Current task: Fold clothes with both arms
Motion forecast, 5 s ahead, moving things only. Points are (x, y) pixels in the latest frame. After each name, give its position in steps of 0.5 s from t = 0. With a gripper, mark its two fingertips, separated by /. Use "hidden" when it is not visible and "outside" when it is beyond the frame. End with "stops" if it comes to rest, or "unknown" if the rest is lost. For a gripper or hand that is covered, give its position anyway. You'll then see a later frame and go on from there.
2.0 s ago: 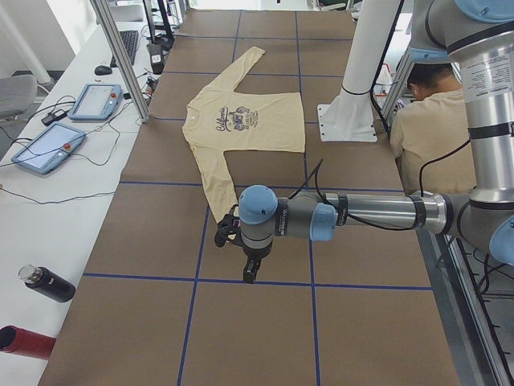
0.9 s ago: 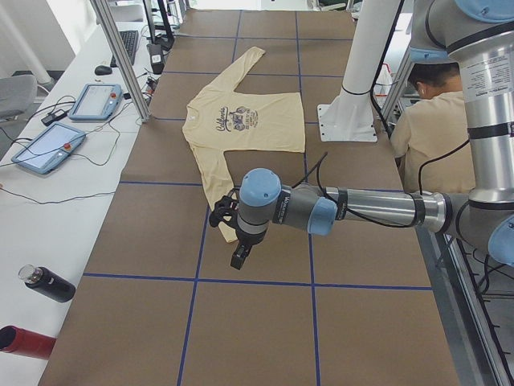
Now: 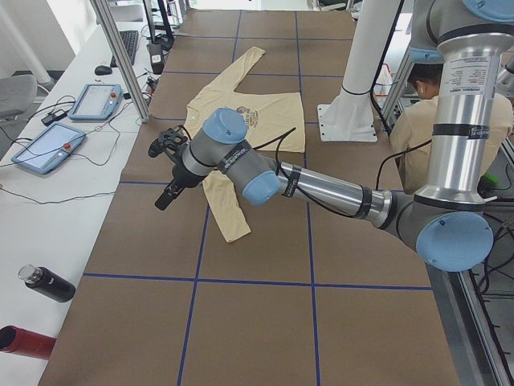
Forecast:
robot's right gripper: (249, 6)/outside (247, 32)/(247, 25) (251, 41)/(251, 36) (253, 47)/(253, 42) (254, 49)/(254, 44) (254, 49)/(254, 45) (255, 51)/(254, 46) (255, 51)/(255, 47) (254, 49)/(254, 49) (251, 47)/(251, 47) (234, 40)/(234, 40)

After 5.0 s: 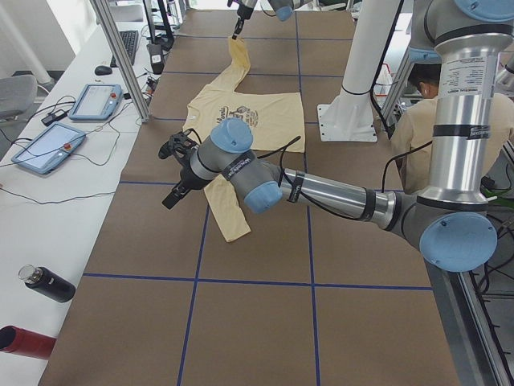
robot's left gripper: (167, 205)/(186, 186) (167, 205)/(186, 186) (167, 206)/(186, 187) (167, 210)/(185, 191) (167, 211)/(185, 192) (179, 200)/(197, 183) (200, 202)/(218, 187) (223, 218)/(237, 202) (230, 236)/(242, 219) (237, 233)/(246, 220) (240, 232)/(248, 221)
robot's right gripper: (234, 40)/(234, 40) (218, 48)/(218, 47) (210, 76)/(210, 75) (203, 106)/(204, 105) (198, 112)/(205, 104) (193, 102)/(202, 91) (205, 70)/(210, 60) (229, 39)/(229, 30) (242, 24)/(240, 17) stops

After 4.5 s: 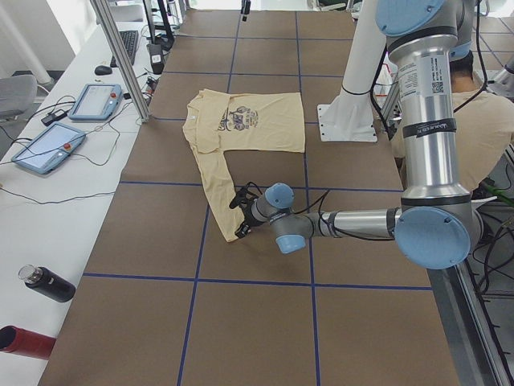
yellow long-sleeve shirt: (236, 135) (236, 135) (236, 135) (236, 135) (236, 135) (236, 135) (236, 132) (236, 129) (239, 124) stops
robot's left gripper: (236, 234)/(246, 219) (240, 232)/(248, 221) (242, 232)/(248, 223) (242, 232)/(247, 225) (243, 232)/(247, 226) (245, 226)/(245, 226) (230, 202)/(230, 202) (208, 141)/(208, 141) (207, 91)/(207, 90) (213, 75)/(213, 75) (220, 72)/(220, 72)

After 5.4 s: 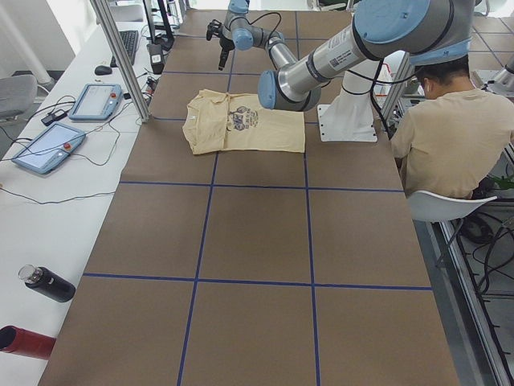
robot's left gripper: (220, 70)/(223, 61) (223, 80)/(229, 69) (240, 101)/(248, 88) (255, 125)/(263, 110) (278, 139)/(281, 124) (294, 148)/(295, 134) (300, 151)/(301, 142) (301, 152)/(301, 147) stops
robot's right gripper: (242, 21)/(241, 14) (242, 20)/(241, 14) (248, 31)/(249, 25) (264, 53)/(266, 47) (280, 69)/(283, 62) (285, 73)/(287, 66) stops

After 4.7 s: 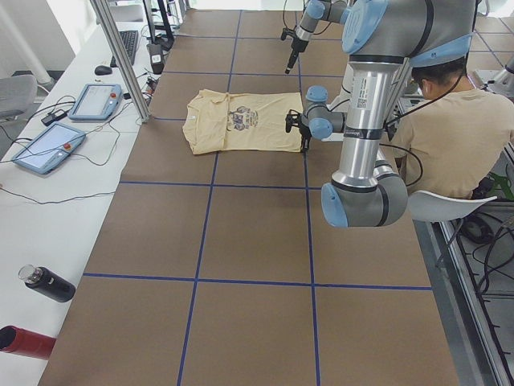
robot's right gripper: (286, 74)/(288, 67) (286, 74)/(288, 67) (290, 78)/(293, 71) (293, 92)/(295, 85) (294, 95)/(295, 91) (294, 95)/(295, 91) stops

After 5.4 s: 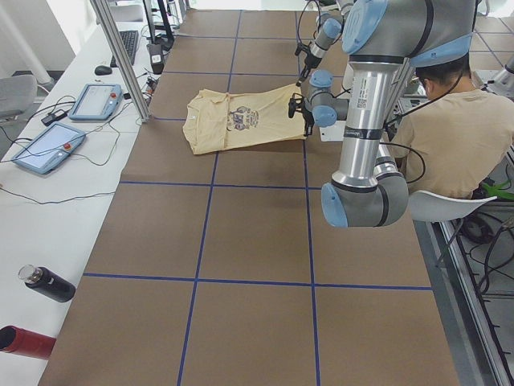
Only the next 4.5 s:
yellow long-sleeve shirt: (243, 118) (255, 118) (268, 117) (268, 117) (258, 118) (254, 119) stops
robot's left gripper: (307, 133)/(307, 133) (329, 106)/(329, 106) (332, 106)/(332, 106) (303, 117)/(303, 117) (267, 115)/(267, 115) (242, 127)/(242, 127) (231, 142)/(231, 141) (226, 142)/(229, 138) (243, 146)/(249, 132) (270, 149)/(274, 135)
robot's right gripper: (298, 83)/(298, 83) (317, 53)/(317, 53) (316, 51)/(316, 51) (289, 65)/(289, 64) (256, 63)/(256, 63) (235, 74)/(235, 73) (223, 84)/(223, 84) (218, 83)/(221, 79) (223, 74)/(227, 66) (224, 72)/(228, 64)

